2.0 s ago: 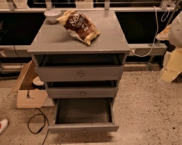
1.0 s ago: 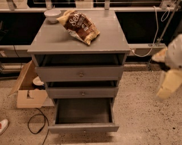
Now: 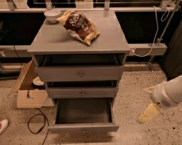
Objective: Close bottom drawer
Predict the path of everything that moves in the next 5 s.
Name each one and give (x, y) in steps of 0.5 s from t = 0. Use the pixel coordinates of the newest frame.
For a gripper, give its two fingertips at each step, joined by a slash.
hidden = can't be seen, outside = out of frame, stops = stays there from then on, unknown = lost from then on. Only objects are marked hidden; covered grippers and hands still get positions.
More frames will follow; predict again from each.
robot gripper: (144, 90)/(138, 122) (140, 94)/(135, 124) (128, 102)/(127, 129) (119, 108)/(120, 133) (116, 112)/(118, 135) (113, 116)/(116, 137) (109, 119)/(113, 139) (108, 126)/(110, 137) (108, 132)/(109, 134) (106, 131)/(107, 133) (104, 130)/(105, 131)

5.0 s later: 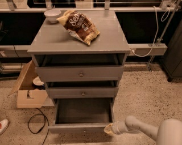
gray wooden drawer: (84, 115) (84, 113) (84, 112) (84, 111) (84, 109) (84, 106) (84, 103) (84, 102) (84, 101) stops
robot gripper: (104, 130)/(105, 131) (102, 128)/(102, 130) (100, 126)/(100, 128) (100, 124)/(100, 125) (100, 120)/(101, 122) (101, 116)/(101, 118) (100, 112)/(100, 113) (101, 109)/(101, 111) (102, 107)/(102, 108) (103, 105)/(103, 106) (104, 104)/(105, 105)

